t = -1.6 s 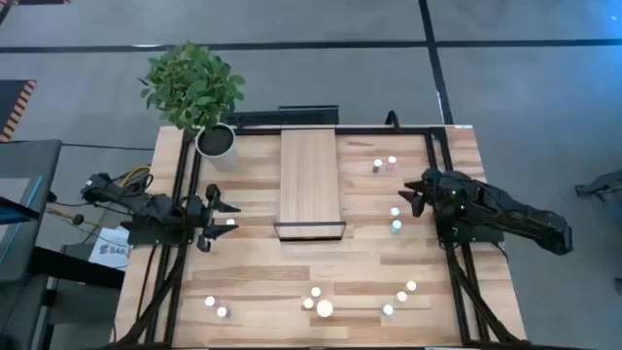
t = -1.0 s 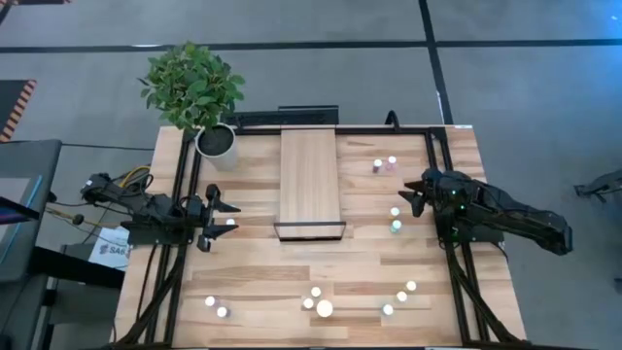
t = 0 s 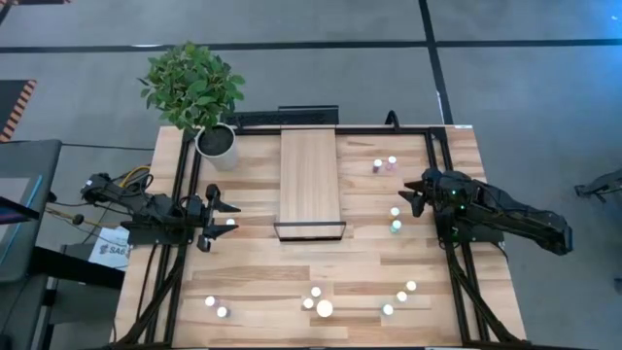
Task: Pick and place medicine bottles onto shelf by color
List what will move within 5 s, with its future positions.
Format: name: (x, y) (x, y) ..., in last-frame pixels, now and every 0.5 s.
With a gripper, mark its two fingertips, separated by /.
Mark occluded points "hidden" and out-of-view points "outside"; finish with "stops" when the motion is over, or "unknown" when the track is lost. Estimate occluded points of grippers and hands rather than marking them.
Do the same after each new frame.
robot's left gripper: (240, 212)/(239, 225) (238, 196)/(239, 207) (237, 191)/(238, 196) (236, 191)/(237, 196) (237, 185)/(236, 188) (249, 182)/(253, 187) (251, 196)/(261, 198) (230, 216)/(242, 215) (224, 211)/(239, 209) stops

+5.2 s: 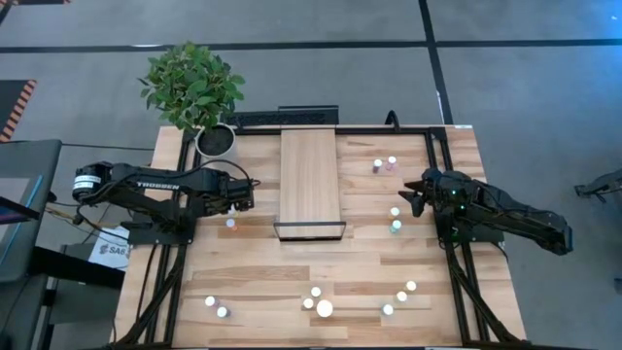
green medicine bottle with white cap: (232, 211) (232, 211) (232, 211) (235, 206) (248, 191) hidden hidden (296, 152) (294, 146) stops
robot's left gripper: (221, 211)/(241, 208) (224, 210)/(239, 208) (230, 209)/(237, 208) (237, 202)/(244, 201) (251, 185)/(258, 186) (282, 167)/(288, 170) (294, 157)/(300, 158) (290, 143)/(296, 143) (287, 140)/(295, 141) (285, 141)/(299, 141) (282, 134)/(299, 136)

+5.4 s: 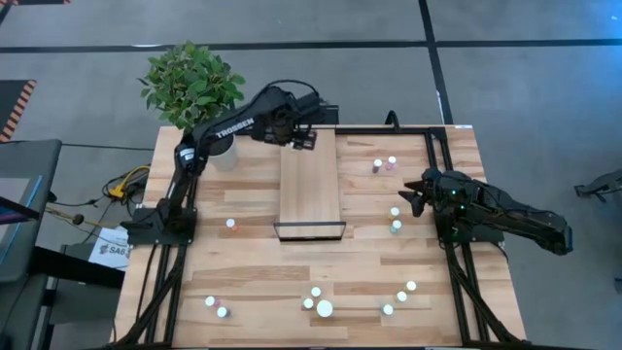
robot's left gripper: (280, 145)/(292, 147) (249, 154)/(259, 155) (225, 196)/(234, 196) (220, 216)/(232, 216) (221, 222)/(240, 223) (225, 226)/(240, 226) (229, 225)/(238, 225) (232, 223)/(239, 223) (236, 217)/(242, 217) (256, 184)/(263, 185) (283, 163)/(289, 164)

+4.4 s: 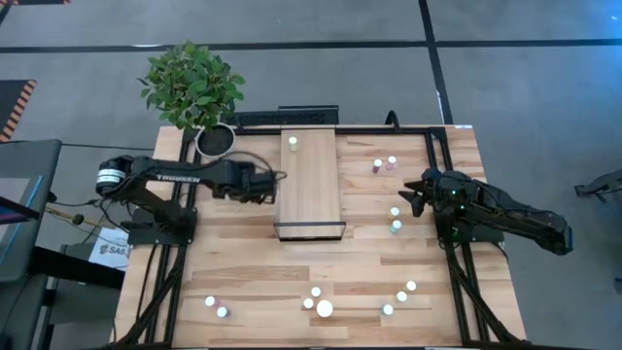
robot's left gripper: (252, 189)/(258, 190) (279, 166)/(285, 168) (290, 160)/(296, 161) (289, 158)/(295, 159) (290, 160)/(296, 161) (290, 159)/(296, 160) (288, 159)/(299, 161) (283, 148)/(296, 151) (260, 141)/(275, 145) (247, 163)/(261, 168) (241, 172)/(251, 177)

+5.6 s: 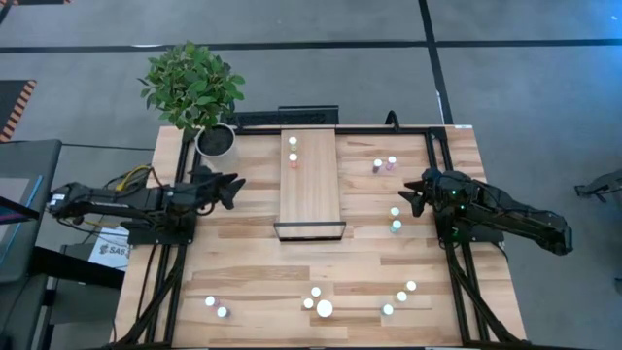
robot's left gripper: (238, 176)/(244, 180) (236, 186)/(243, 190) stops
robot's right gripper: (397, 192)/(403, 185) (397, 192)/(403, 185) (397, 191)/(404, 184) (398, 178)/(405, 173) (403, 157)/(407, 159) (402, 146)/(406, 146) (386, 152)/(392, 154) (384, 148)/(393, 154) (387, 159)/(396, 169) stops

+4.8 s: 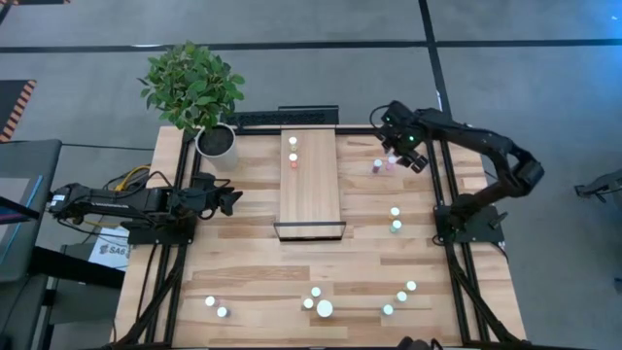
pink medicine bottle with white cap: (391, 163) (391, 163) (391, 163) (390, 163) (388, 163) (383, 158) (377, 149) (358, 143) (338, 141) (327, 143) (326, 144)
robot's right gripper: (385, 154)/(395, 163) (385, 154)/(397, 165) (384, 153)/(397, 165) (381, 155)/(395, 165) (381, 157)/(391, 164) (381, 160)/(387, 164) (373, 143)/(379, 148) (353, 143)/(359, 148) (329, 142)/(336, 146) (319, 144)/(326, 146) (322, 140)/(330, 142)

